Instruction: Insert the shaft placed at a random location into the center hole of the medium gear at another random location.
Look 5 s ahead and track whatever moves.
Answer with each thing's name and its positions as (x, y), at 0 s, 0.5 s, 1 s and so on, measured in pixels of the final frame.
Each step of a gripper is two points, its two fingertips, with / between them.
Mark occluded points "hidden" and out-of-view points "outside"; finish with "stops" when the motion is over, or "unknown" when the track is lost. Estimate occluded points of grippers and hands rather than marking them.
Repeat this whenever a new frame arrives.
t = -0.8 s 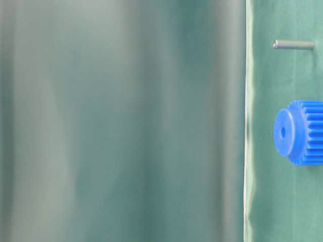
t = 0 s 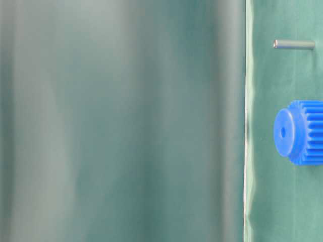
metal shaft: (294, 45) (294, 45) (294, 45) (294, 45) (295, 45) (260, 48) (250, 51) (247, 87) (251, 107) (258, 120) (263, 131)
black gripper: outside outside (283, 48)/(266, 46) (282, 51)/(271, 49) (281, 53)/(275, 52) (246, 57)/(241, 56) (235, 60)/(231, 58) (232, 96)/(228, 94) (236, 116)/(232, 114) (242, 130)/(239, 127) (248, 141)/(244, 138)

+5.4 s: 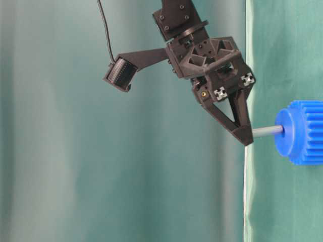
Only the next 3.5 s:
metal shaft: (263, 132) (240, 133) (261, 134) (282, 135) hidden hidden hidden (295, 135)
black gripper: (248, 144)/(245, 141) (225, 144)/(222, 141) (246, 146)/(243, 143) (268, 146)/(263, 143) (276, 145)/(271, 142) (280, 145)/(275, 142) (273, 144)/(266, 140) (234, 143)/(228, 138)

